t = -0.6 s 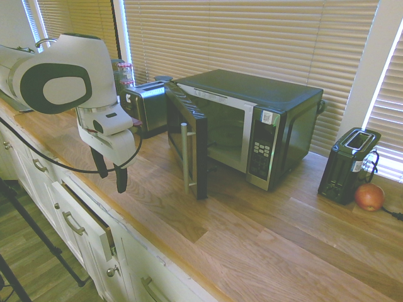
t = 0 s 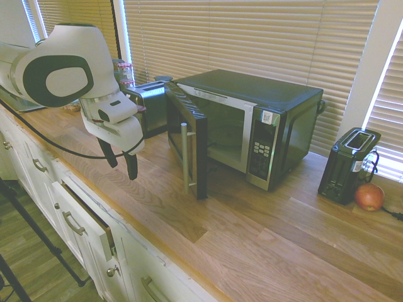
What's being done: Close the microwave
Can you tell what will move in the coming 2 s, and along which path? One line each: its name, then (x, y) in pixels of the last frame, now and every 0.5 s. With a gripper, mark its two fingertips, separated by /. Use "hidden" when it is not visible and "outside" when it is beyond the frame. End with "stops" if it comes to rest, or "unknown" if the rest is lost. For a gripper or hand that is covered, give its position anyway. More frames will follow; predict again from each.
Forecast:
black microwave door: (185, 138) (185, 138) (190, 138) (203, 134) (207, 131)
robot gripper: (114, 167)/(133, 179) (138, 141)/(158, 152) (165, 124)/(186, 133) (190, 120)/(211, 128) (201, 117)/(222, 124)

